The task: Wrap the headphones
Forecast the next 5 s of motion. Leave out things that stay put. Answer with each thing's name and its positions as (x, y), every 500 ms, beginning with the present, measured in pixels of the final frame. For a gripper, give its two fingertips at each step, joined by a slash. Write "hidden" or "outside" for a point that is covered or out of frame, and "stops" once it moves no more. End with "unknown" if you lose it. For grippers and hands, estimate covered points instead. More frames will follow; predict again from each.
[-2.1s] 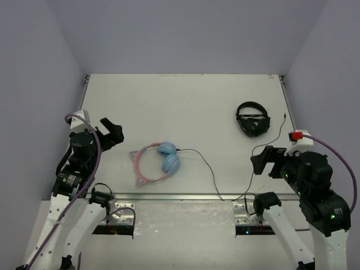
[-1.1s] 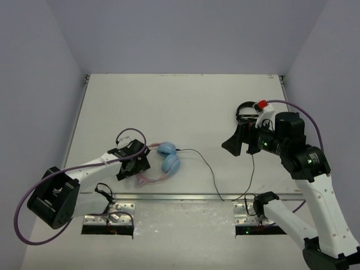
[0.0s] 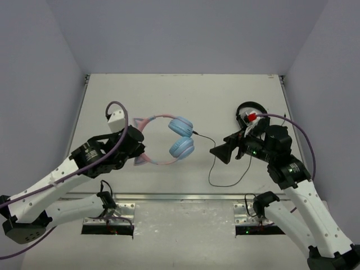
pink and blue cat-ear headphones: (165, 139) (164, 121) (165, 114) (160, 111) (185, 155) (195, 169) (197, 165) (194, 154) (188, 126) (177, 88) (167, 80)
thin black audio cable: (238, 155) (237, 142) (237, 139) (236, 128) (231, 147) (226, 158) (226, 156) (223, 148) (209, 134) (190, 118) (177, 118)
robot's left gripper: (139, 144)/(140, 144) (136, 126)/(137, 126) (138, 121)/(139, 121) (130, 113)/(131, 113) (166, 140)/(167, 141) (185, 149)/(186, 150) (183, 145)/(184, 146) (176, 131)/(177, 132) (167, 113)/(168, 114) (146, 86)/(147, 85) (134, 81)/(135, 81)
robot's right gripper: (211, 150)/(223, 139) (204, 146)/(207, 143) (200, 141)/(201, 139) (217, 135)/(217, 135) (224, 129)/(224, 129) (212, 141)/(212, 141) (212, 139)/(212, 139) (203, 138)/(206, 134) (186, 137)/(188, 132) (171, 158)/(171, 155) (171, 178)/(171, 178)

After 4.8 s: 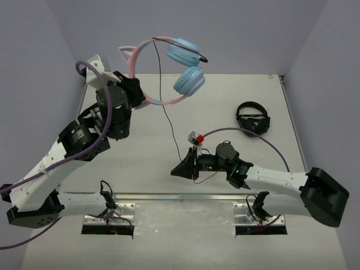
pink and blue cat-ear headphones: (166, 71) (167, 90) (168, 108) (179, 134) (182, 148) (171, 135) (153, 112) (156, 116) (160, 128) (168, 140) (179, 158)
thin black audio cable: (177, 113) (177, 123) (176, 133) (186, 142) (193, 144) (196, 151) (198, 164) (205, 166) (205, 170) stops
robot's left gripper: (135, 81)/(136, 81) (118, 85)/(119, 85) (134, 106)/(135, 106) (168, 124)/(169, 125) (166, 136)/(167, 137) (130, 118)/(131, 118) (122, 112)/(123, 112) (126, 113)/(127, 113) (130, 122)/(131, 122) (137, 123)/(138, 123) (165, 142)/(165, 143)
robot's right gripper: (170, 173)/(170, 173) (167, 177)/(167, 177) (171, 165)/(171, 165) (183, 133)/(183, 133) (210, 105)/(210, 105) (218, 116)/(218, 116) (214, 156)/(226, 148) (195, 149)/(209, 137) (198, 124)/(201, 121) (209, 122)/(209, 122) (199, 129)/(200, 128)

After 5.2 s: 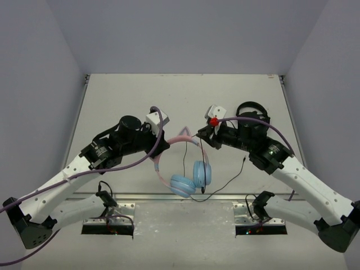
pink and blue cat-ear headphones: (182, 165) (182, 163) (182, 160) (182, 151) (171, 123) (171, 114) (166, 102) (153, 82) (149, 84) (163, 119) (177, 151)
thin black audio cable: (205, 172) (205, 172) (206, 173) (206, 170) (198, 146) (193, 134) (185, 125) (169, 113) (160, 113) (172, 135) (184, 153)
robot's left gripper: (169, 145)/(169, 146) (171, 146)/(172, 147) (167, 136)/(168, 137) (162, 130)/(163, 131) (144, 111)/(145, 112) (142, 109)/(143, 109) (136, 102)/(137, 101) (125, 91)/(126, 91) (120, 89)/(121, 89) (135, 120)/(136, 120) (156, 138)/(157, 139)
robot's right gripper: (197, 134)/(198, 132) (197, 136)/(197, 136) (192, 146)/(199, 134) (185, 148)/(194, 132) (186, 142)/(198, 129) (184, 150)/(195, 137) (171, 142)/(179, 133) (165, 164)/(165, 164) (162, 179)/(162, 179) (164, 154)/(164, 154) (187, 115)/(187, 115)

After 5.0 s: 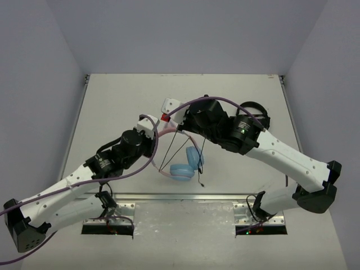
pink and blue cat-ear headphones: (178, 154) (175, 155) (170, 148) (167, 127) (171, 105) (162, 90) (157, 97) (163, 108) (179, 131) (181, 135) (186, 138)
thin black audio cable: (185, 154) (188, 148) (183, 137) (177, 127) (173, 114) (163, 100) (159, 107) (164, 113) (180, 132) (183, 137) (188, 138)
robot's left gripper: (156, 139)/(157, 139) (155, 139)/(156, 140) (145, 132)/(146, 133) (138, 115)/(139, 115) (141, 102)/(142, 102) (129, 93)/(130, 92) (122, 99)/(123, 99) (136, 105)/(137, 105) (157, 118)/(158, 118) (163, 121)/(164, 122) (167, 122)/(168, 122)
robot's right gripper: (189, 113)/(189, 113) (204, 103)/(204, 103) (209, 106)/(209, 106) (194, 126)/(194, 126) (163, 150)/(163, 150) (150, 164)/(150, 164) (145, 173)/(145, 173) (162, 157)/(162, 157) (181, 127)/(181, 127) (188, 116)/(188, 115) (200, 114)/(200, 114)

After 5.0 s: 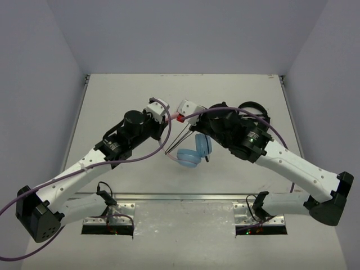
pink and blue cat-ear headphones: (186, 138) (190, 138) (191, 142) (196, 139) (197, 136) (195, 137) (198, 142) (198, 137) (199, 130) (200, 122) (202, 114)
thin black audio cable: (187, 138) (193, 139) (196, 141) (200, 139) (200, 135) (200, 136) (202, 140) (201, 136) (201, 128) (203, 120) (205, 111)
robot's left gripper: (167, 122)/(167, 122) (170, 120)/(171, 120) (177, 124)/(178, 125) (182, 119)/(183, 120) (184, 115)/(185, 116) (186, 114)/(187, 114) (194, 123)/(194, 124) (195, 118)/(195, 119) (198, 113)/(198, 114) (200, 103)/(200, 104) (202, 90)/(202, 96)
robot's right gripper: (199, 113)/(199, 113) (209, 117)/(209, 117) (213, 123)/(215, 120) (220, 125)/(223, 123) (225, 128)/(235, 125) (239, 130)/(259, 135) (233, 144)/(249, 144) (233, 162)/(247, 158) (231, 168)/(244, 165) (228, 167)/(239, 166) (226, 164)/(237, 164)

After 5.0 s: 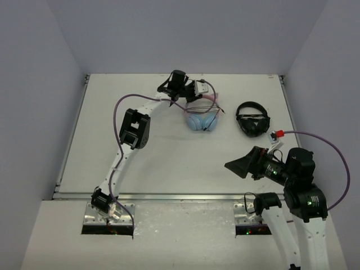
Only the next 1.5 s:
robot's left gripper: (202, 92)/(202, 96) (196, 80)/(203, 96) (134, 43)/(158, 42) (76, 135)/(99, 125)
robot's right gripper: (226, 164)/(237, 164) (225, 162)/(236, 161) (237, 145)/(256, 146) (248, 147)/(270, 146)

